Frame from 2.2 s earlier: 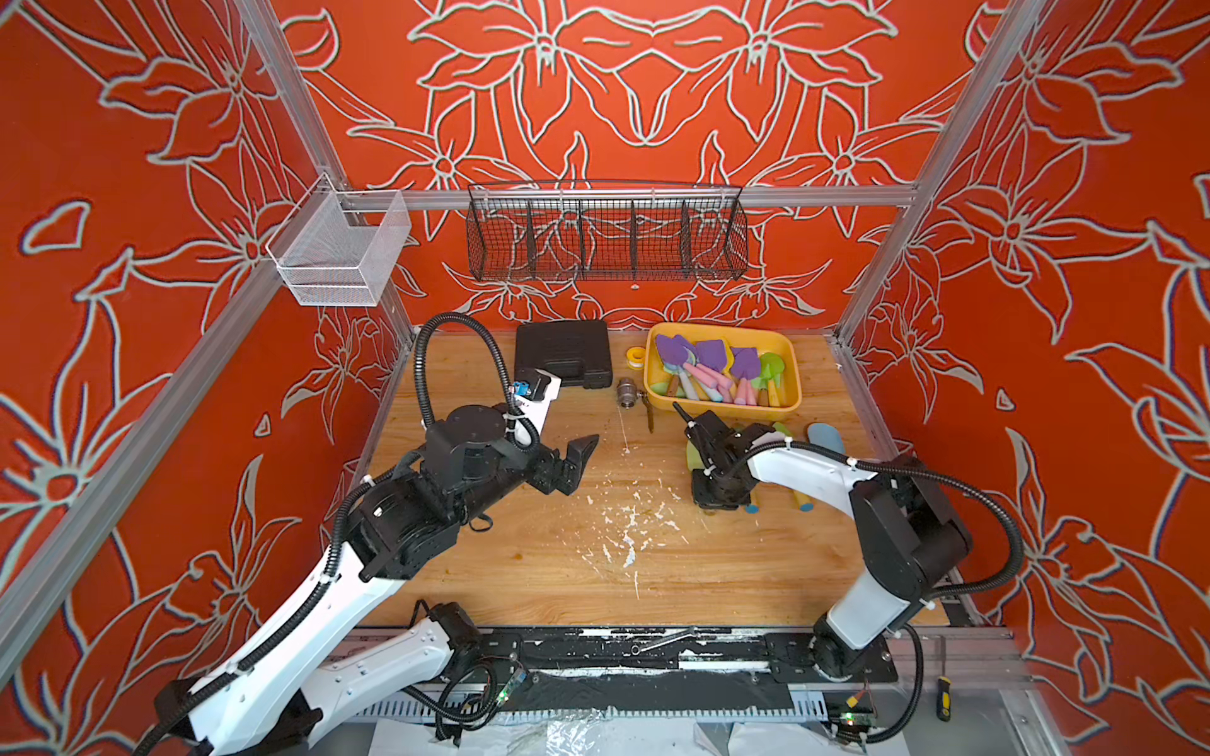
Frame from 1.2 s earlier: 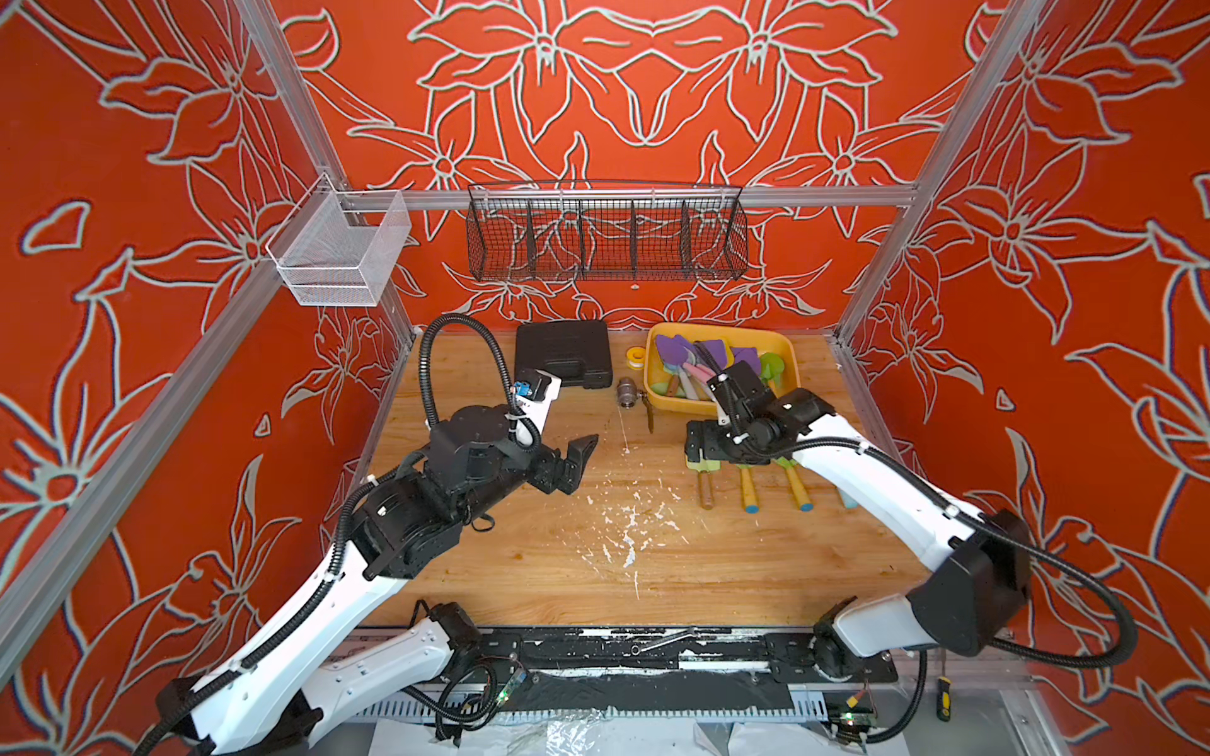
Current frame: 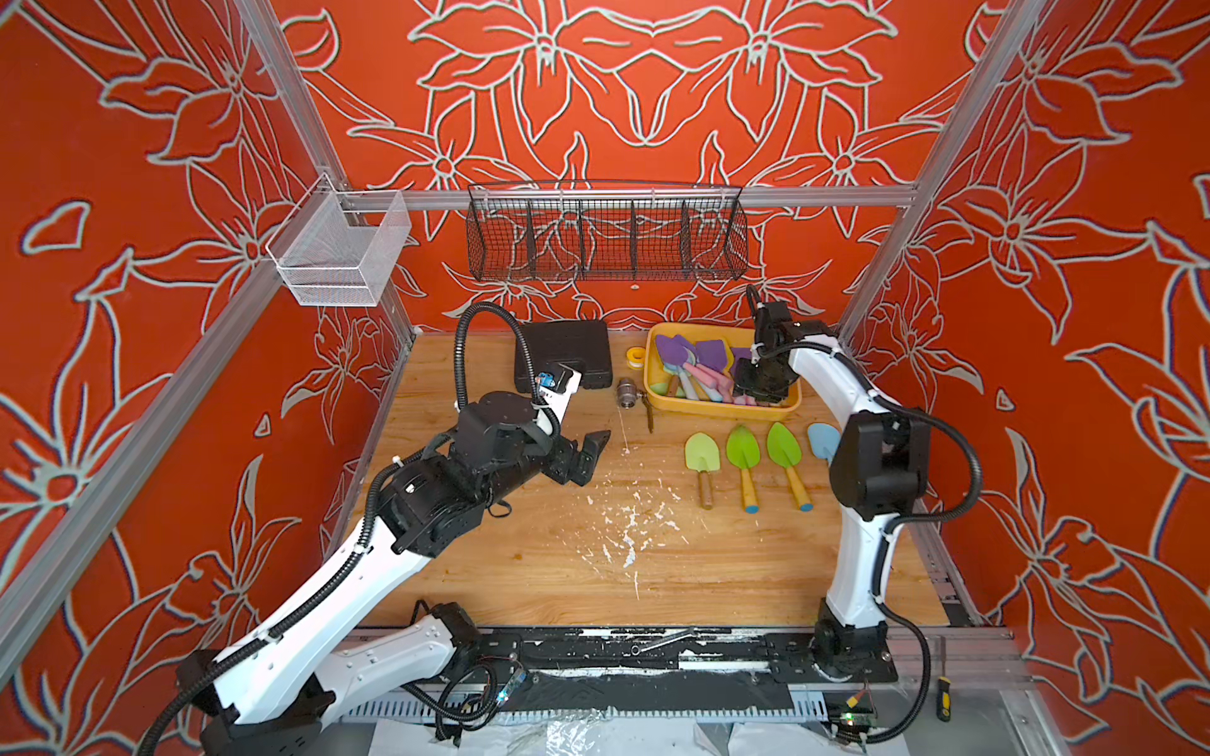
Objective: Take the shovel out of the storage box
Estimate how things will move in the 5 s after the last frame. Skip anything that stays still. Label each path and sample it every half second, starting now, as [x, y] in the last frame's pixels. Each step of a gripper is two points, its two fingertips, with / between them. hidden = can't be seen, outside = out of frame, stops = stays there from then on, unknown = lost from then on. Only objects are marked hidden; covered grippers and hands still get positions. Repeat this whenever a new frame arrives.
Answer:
purple shovel with pink handle: [754, 382] [754, 382] [753, 380] [754, 370] [759, 382] [749, 414] [719, 438] [687, 453] [675, 464] [663, 474] [662, 472]
left gripper: [611, 431]/[590, 438] [607, 431]/[586, 438] [607, 431]/[586, 438] [604, 432]/[583, 439] [601, 435]/[580, 442] [600, 435]/[579, 443] [600, 437]/[580, 445] [596, 442]/[576, 449] [594, 447]/[573, 455] stops
right gripper: [739, 389]/[756, 393] [737, 386]/[752, 391] [741, 387]/[752, 391] [748, 377]/[759, 381] [753, 394]/[762, 398] [746, 437]/[756, 442] [715, 462]/[726, 470] [683, 478]/[695, 485] [671, 488]/[682, 493] [659, 498]/[670, 502] [656, 499]/[671, 503]

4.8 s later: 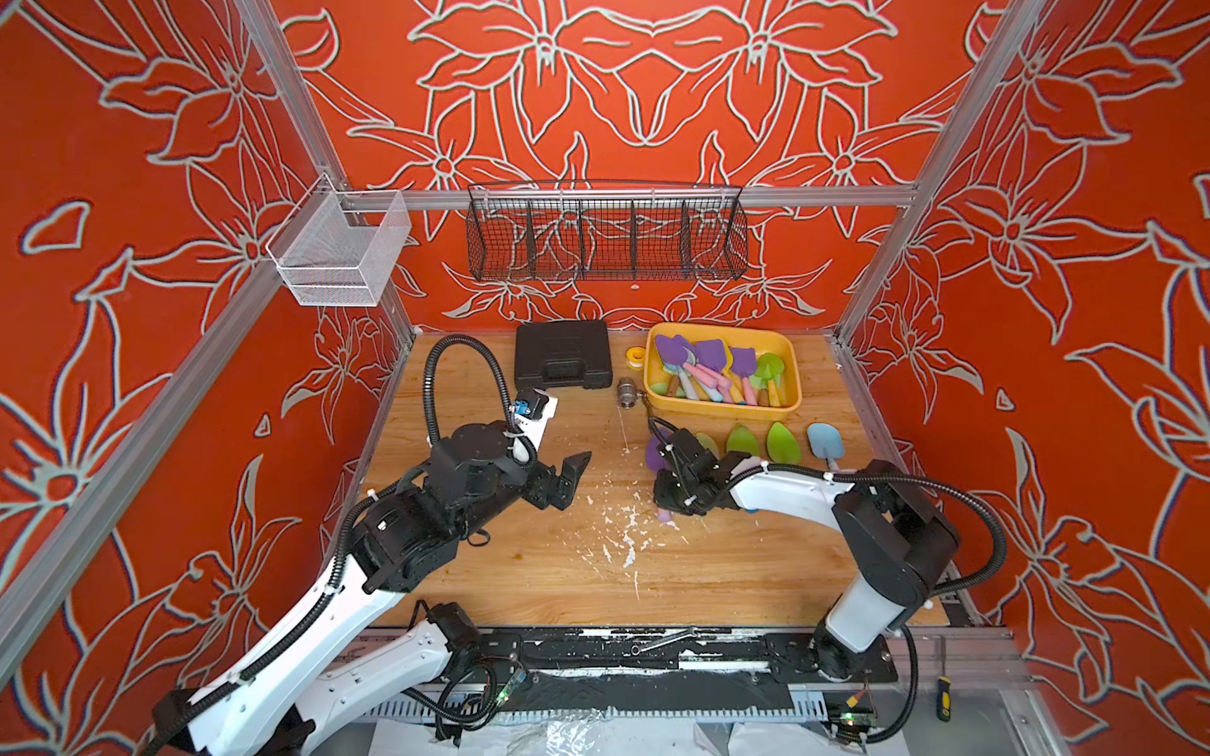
left gripper: [590, 454]/[569, 461] [590, 454]/[569, 461] [594, 450]/[573, 457] [617, 444]/[596, 448] [633, 442]/[613, 444] [638, 438]/[616, 437] [642, 433]/[620, 431] [645, 430]/[624, 426] [645, 429]/[624, 425] [645, 428]/[624, 424] [649, 417]/[630, 409]
right gripper: [658, 499]/[669, 503] [652, 499]/[673, 505] [664, 454]/[681, 459] [717, 407]/[734, 412] [726, 365]/[743, 370] [707, 367]/[724, 372] [696, 375]/[711, 376] stops

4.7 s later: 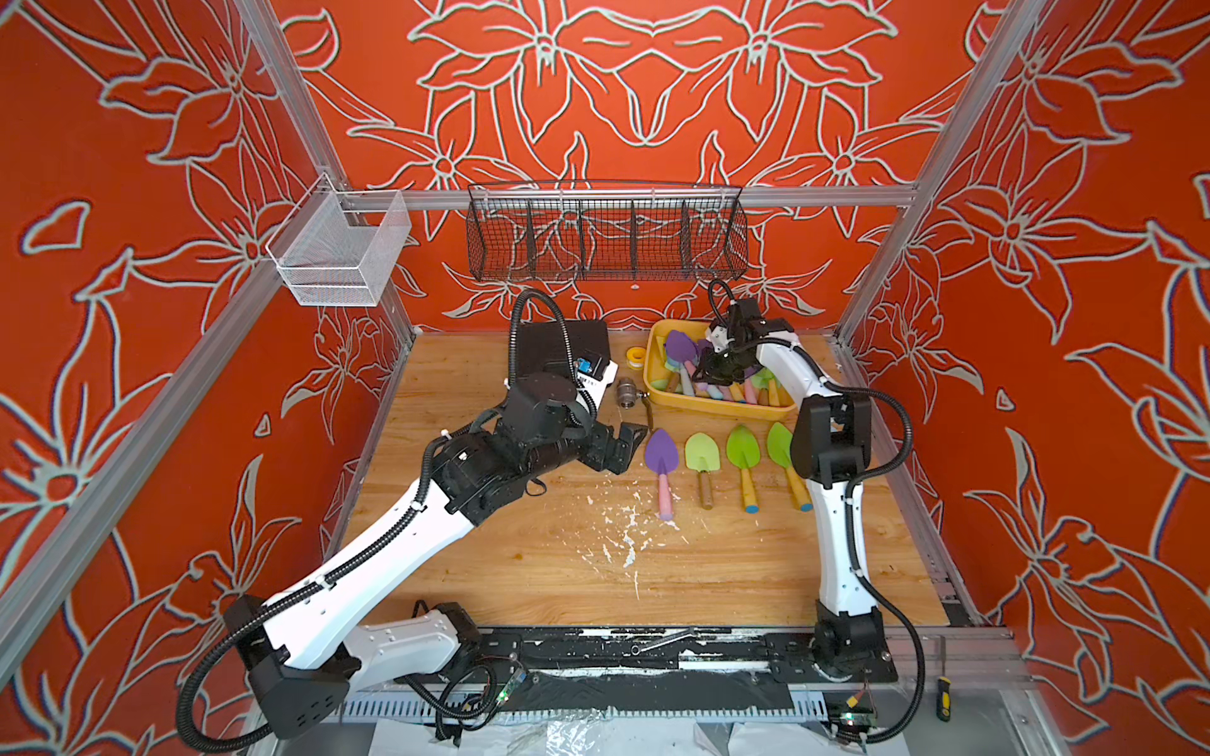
purple shovel with pink handle: [694, 355] [686, 358] [679, 360] [671, 363] [673, 377] [672, 389] [673, 393] [673, 396] [675, 403] [654, 423] [630, 444]
left gripper: [645, 427]/[624, 423] [652, 410]/[635, 400] [660, 392]/[645, 377] [667, 374]/[656, 353] [664, 375]/[654, 359] [659, 377]/[655, 368] [662, 381]/[658, 375] [662, 385]/[658, 379] [662, 391]/[658, 386] [640, 411]/[636, 404] [616, 432]/[612, 425]
right gripper: [698, 374]/[707, 370] [689, 384]/[699, 383] [681, 393]/[691, 396] [673, 403]/[683, 408] [673, 413]/[682, 418] [671, 426]/[681, 430] [671, 430]/[681, 435] [671, 434]/[681, 440] [671, 440]/[681, 446] [656, 445]/[672, 455] [647, 443]/[667, 458]

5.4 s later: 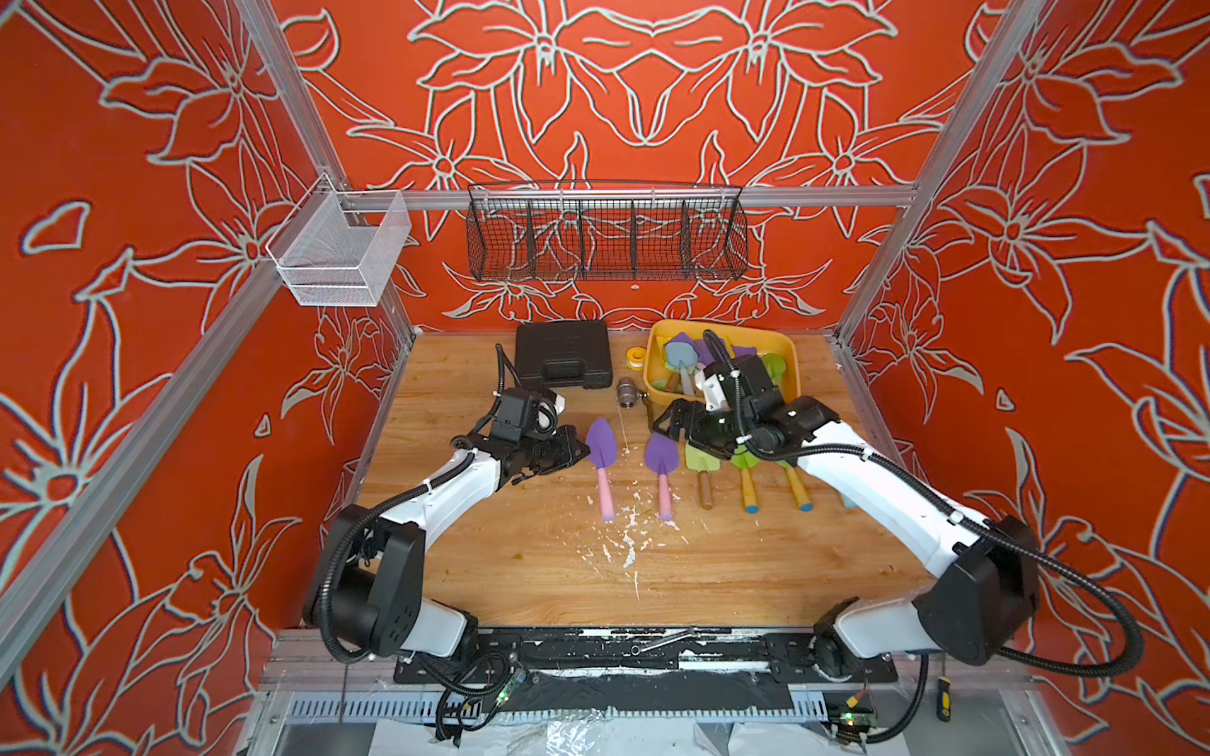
left gripper: [590, 452]/[586, 446] [603, 463]/[599, 457] [607, 467]/[603, 461] [613, 459]/[609, 454] [616, 458]/[610, 451] [613, 459]/[605, 446] [610, 481]/[603, 467] [608, 503]/[602, 488] [610, 468]/[603, 452] [603, 426]/[596, 411] [586, 410]/[577, 399]
right gripper: [654, 425]/[671, 437] [673, 410]/[688, 420] [673, 410]/[688, 420] [673, 410]/[688, 420] [679, 419]/[694, 429] [681, 421]/[696, 431] [683, 421]/[698, 431] [686, 421]/[701, 431] [700, 394]/[715, 403] [699, 369]/[715, 376] [683, 368]/[700, 375]

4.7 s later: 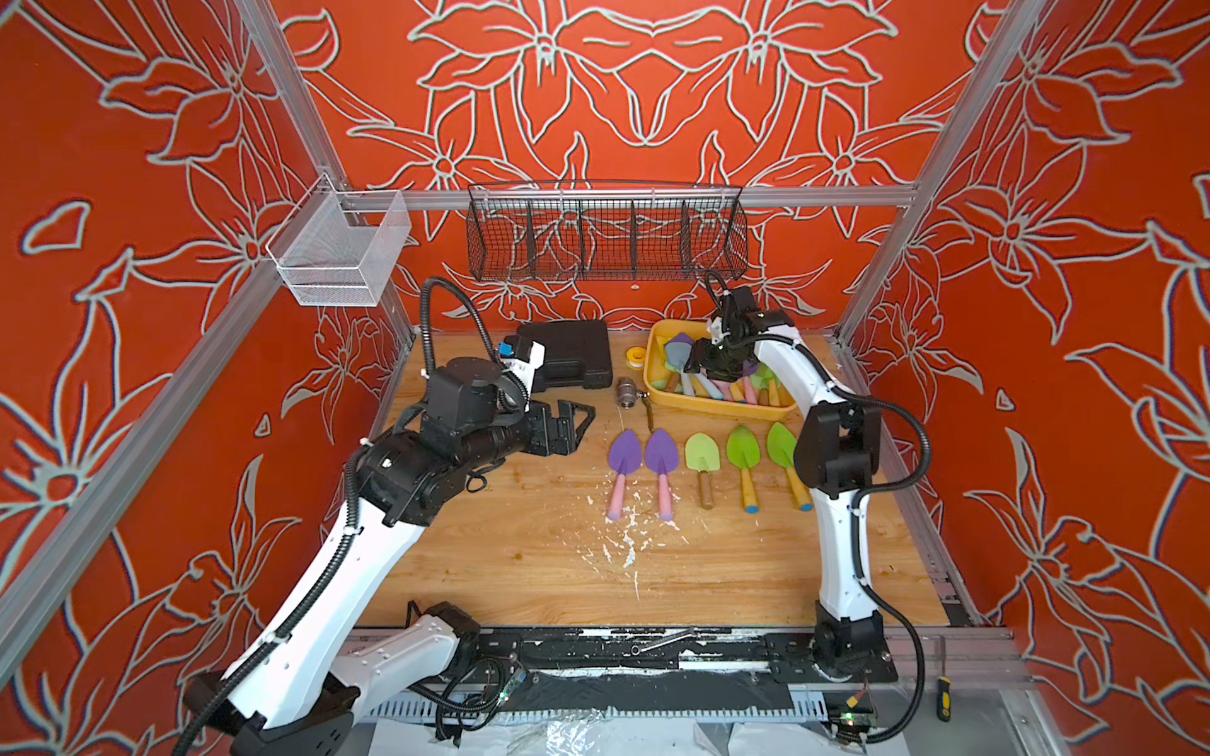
light blue shovel: [694, 370] [694, 370] [700, 367] [704, 358] [689, 363] [668, 381] [659, 391] [657, 395] [630, 413] [592, 453] [581, 471]
left gripper: [594, 418]/[588, 404] [580, 404]/[569, 395] [579, 404]/[567, 395] [585, 403]/[575, 392] [619, 390]/[611, 372] [645, 379]/[636, 360] [650, 377]/[642, 366] [650, 379]/[645, 373] [623, 396]/[617, 390] [586, 435]/[581, 429] [575, 454]/[571, 448]
right gripper: [686, 367]/[703, 372] [681, 369]/[698, 376] [688, 391]/[703, 393] [696, 382]/[707, 385] [681, 392]/[693, 397] [658, 416]/[670, 422] [648, 428]/[662, 433] [645, 432]/[663, 440] [646, 430]/[666, 442] [664, 420]/[682, 432] [674, 416]/[691, 427]

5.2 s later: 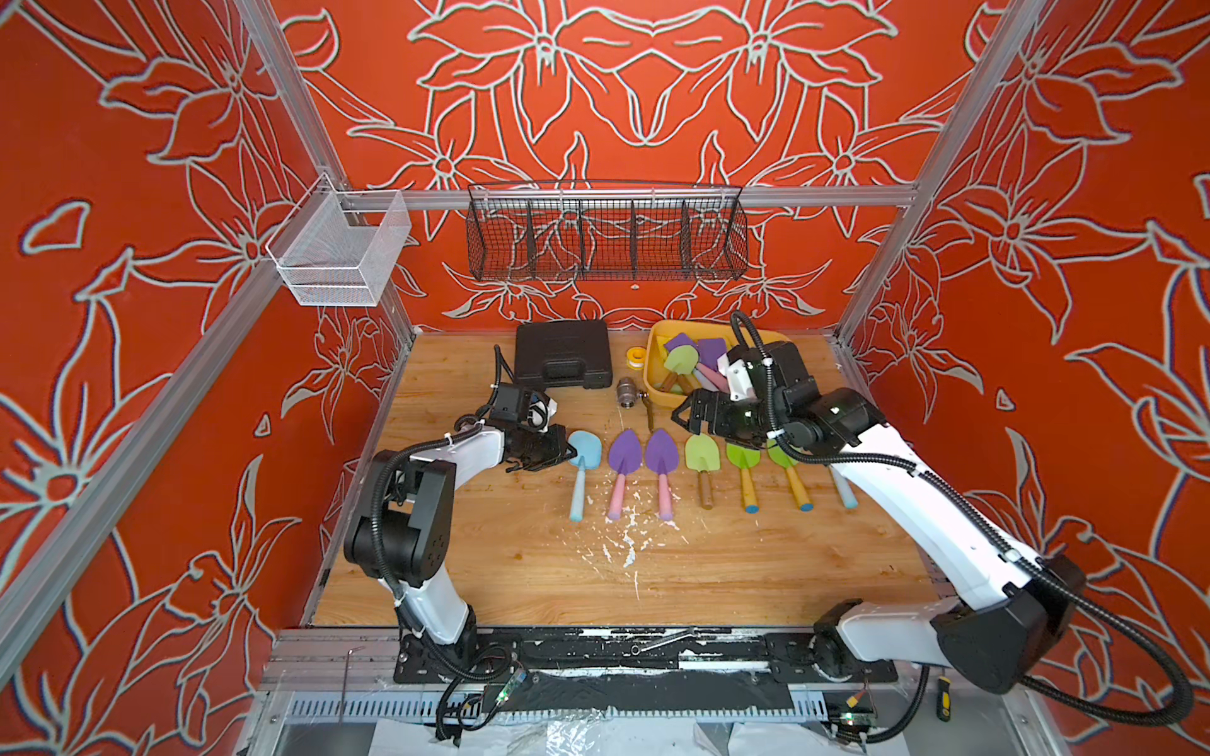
left gripper: [577, 454]/[573, 448] [580, 450]/[576, 444] [582, 446]/[579, 440] [586, 448]/[580, 439] [580, 436]/[571, 420] [556, 399]/[546, 380] [596, 397]/[588, 380] [596, 394]/[577, 391] stops
right gripper: [673, 416]/[690, 427] [673, 416]/[690, 427] [673, 416]/[690, 427] [673, 419]/[690, 430] [675, 423]/[692, 434] [708, 399]/[725, 409] [718, 369]/[735, 376] [709, 370]/[726, 376] stops

